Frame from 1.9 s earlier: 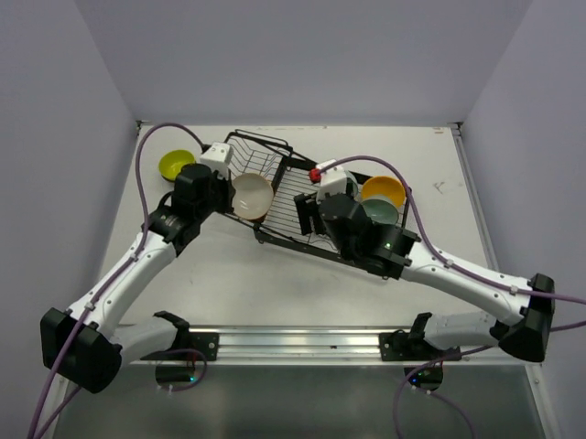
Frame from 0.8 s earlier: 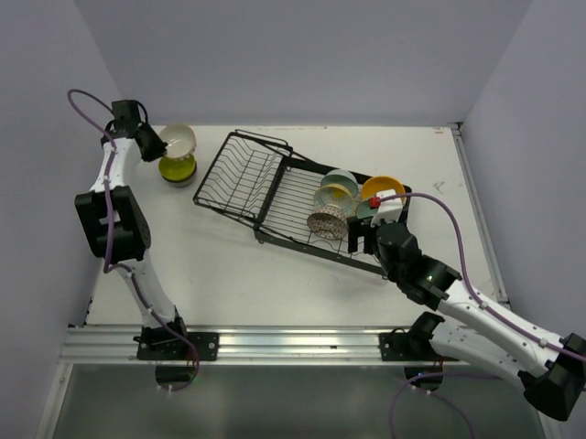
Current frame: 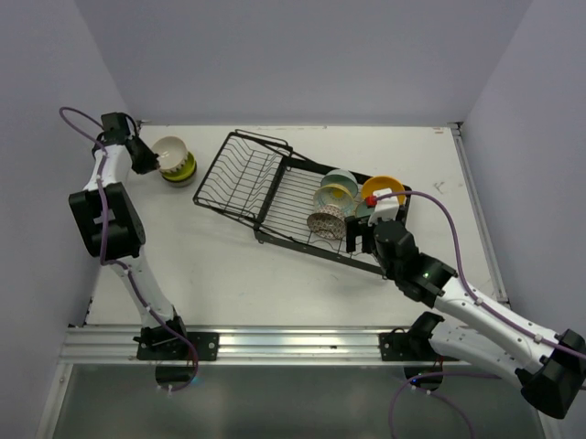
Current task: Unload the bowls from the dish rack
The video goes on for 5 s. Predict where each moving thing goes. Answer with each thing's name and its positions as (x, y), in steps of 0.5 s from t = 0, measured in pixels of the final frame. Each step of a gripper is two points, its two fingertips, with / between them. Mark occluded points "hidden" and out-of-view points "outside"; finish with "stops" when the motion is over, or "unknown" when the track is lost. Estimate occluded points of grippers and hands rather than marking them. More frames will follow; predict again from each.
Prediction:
robot's left gripper: (157, 166)/(158, 165) (157, 166)/(162, 161) (156, 169)/(164, 163) (141, 156)/(163, 138) (170, 164)/(198, 152) (198, 167)/(229, 166) (194, 169)/(225, 167) (193, 171)/(225, 169) (195, 172)/(226, 170) stops
robot's right gripper: (347, 227)/(379, 219) (347, 227)/(378, 219) (347, 228)/(379, 221) (348, 229)/(379, 222) (340, 220)/(372, 212) (339, 206)/(367, 202) (337, 226)/(355, 221) (338, 227)/(354, 222) (336, 223)/(346, 220) (343, 224)/(347, 222) (343, 224)/(347, 222)

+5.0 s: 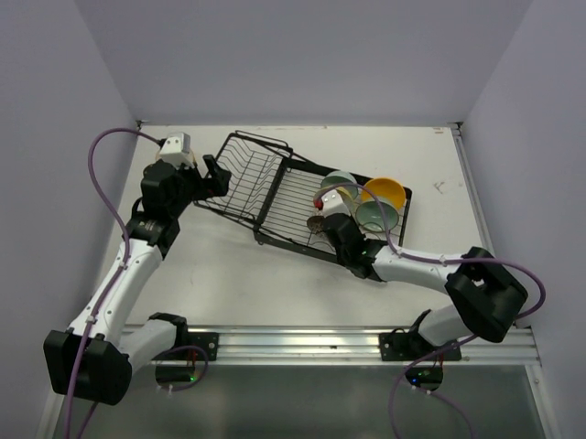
brown patterned bowl: (326, 225) (321, 224) (318, 220) (307, 216) (298, 216) (293, 218) (279, 212) (244, 192) (174, 176) (171, 192) (171, 205)
robot's left gripper: (198, 174)/(229, 172) (199, 174)/(229, 172) (201, 174)/(231, 173) (231, 166)/(257, 178) (276, 195)/(293, 215) (281, 205)/(284, 208) (272, 206)/(273, 206) (221, 181)/(221, 181) (139, 182)/(139, 182) (140, 211)/(141, 211) (155, 213)/(156, 213)
robot's right gripper: (343, 224)/(347, 222) (342, 214)/(344, 213) (339, 210)/(341, 209) (326, 201)/(328, 200) (316, 205)/(318, 204) (312, 210)/(314, 209) (307, 209)/(327, 201) (327, 219)/(352, 210) (345, 233)/(372, 225) stops

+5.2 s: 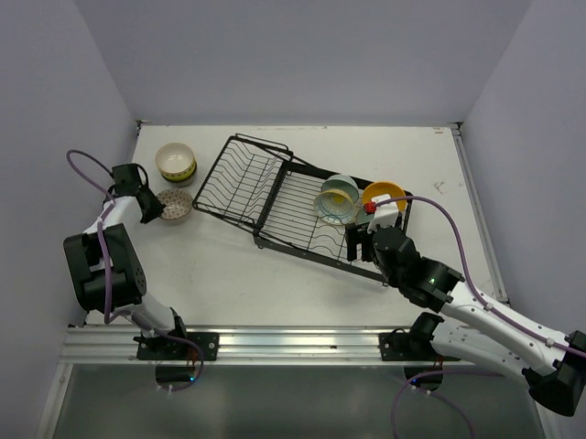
robot's left gripper: (157, 213)/(158, 213) (158, 214)/(164, 210) (149, 215)/(169, 201) (137, 194)/(161, 179) (166, 174)/(192, 166) (190, 169)/(217, 167) (193, 169)/(221, 168) (196, 170)/(224, 169) stops
robot's right gripper: (346, 235)/(375, 227) (346, 236)/(375, 227) (344, 237)/(373, 228) (344, 237)/(374, 229) (356, 216)/(385, 216) (384, 210)/(404, 211) (387, 214)/(404, 215) (389, 216)/(399, 216) (395, 217)/(398, 216) (398, 216)/(401, 216) (401, 215)/(404, 215)

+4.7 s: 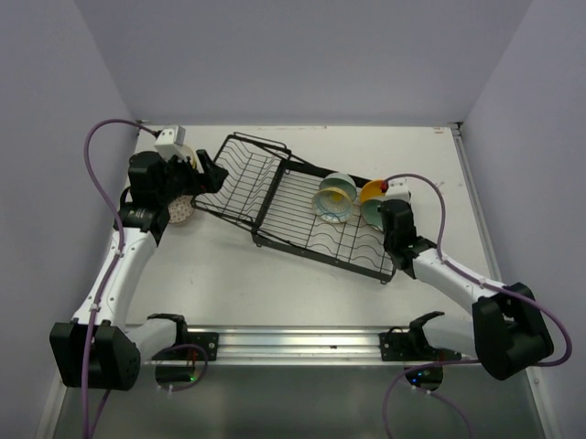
sage green bowl: (381, 214) (384, 210) (387, 207) (340, 188) (293, 205) (283, 205) (268, 201) (221, 190) (148, 179) (157, 188) (168, 194)
robot's left gripper: (199, 171)/(226, 171) (199, 171)/(227, 171) (201, 170)/(228, 170) (227, 165)/(251, 176) (252, 179)/(277, 197) (264, 191)/(272, 196) (258, 194)/(258, 194) (189, 174)/(190, 174) (127, 189)/(128, 189) (148, 201)/(149, 200) (158, 204)/(158, 204)
robot's right gripper: (398, 216)/(400, 215) (404, 212)/(406, 212) (405, 209)/(408, 209) (359, 186)/(362, 185) (311, 200)/(313, 199) (302, 203)/(304, 202) (289, 202)/(306, 196) (306, 204)/(330, 195) (328, 227)/(355, 216) (338, 227)/(366, 217) (339, 223)/(367, 214)

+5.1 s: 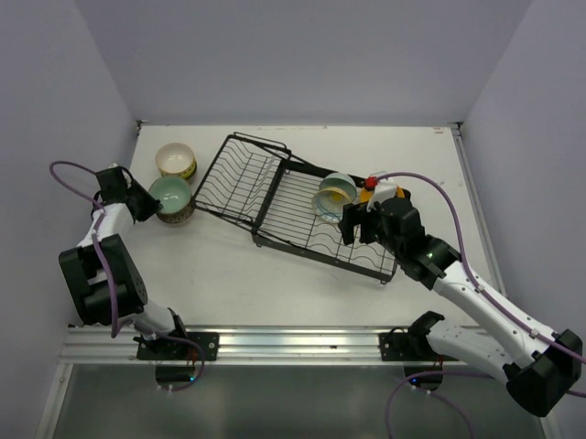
robot's left gripper: (159, 206)/(159, 205) (159, 208)/(161, 207) (159, 211)/(164, 206) (148, 206)/(159, 198) (143, 204)/(157, 193) (142, 177)/(173, 165) (162, 168)/(195, 162) (167, 177)/(200, 172) stops
robot's right gripper: (339, 223)/(367, 214) (340, 222)/(367, 214) (340, 223)/(368, 215) (340, 224)/(368, 215) (341, 223)/(369, 215) (343, 221)/(369, 215) (339, 207)/(358, 203) (343, 202)/(359, 199) (344, 204)/(353, 201) (349, 202)/(351, 202) (350, 203)/(352, 202)

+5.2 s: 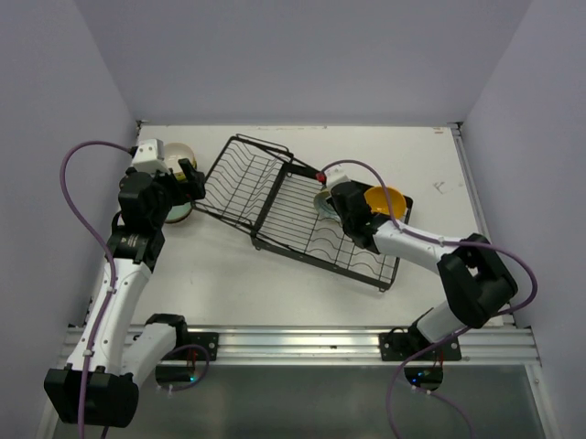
yellow and blue patterned bowl: (333, 205) (332, 199) (319, 201) (299, 204) (287, 214) (276, 214) (246, 203) (163, 179) (157, 195) (166, 199) (171, 203)
robot's left gripper: (168, 178)/(202, 173) (171, 177)/(204, 174) (182, 176)/(214, 176) (223, 180)/(250, 191) (246, 191)/(269, 206) (262, 203)/(263, 203) (229, 194)/(230, 194) (140, 187)/(141, 187) (145, 206)/(146, 206) (154, 209)/(155, 209) (153, 211)/(161, 203)
robot's right gripper: (351, 200)/(352, 199) (350, 192)/(351, 191) (342, 197)/(344, 196) (315, 193)/(316, 192) (305, 208)/(306, 207) (294, 208)/(297, 206) (290, 211)/(313, 197) (311, 221)/(336, 204) (321, 227)/(348, 209) stops

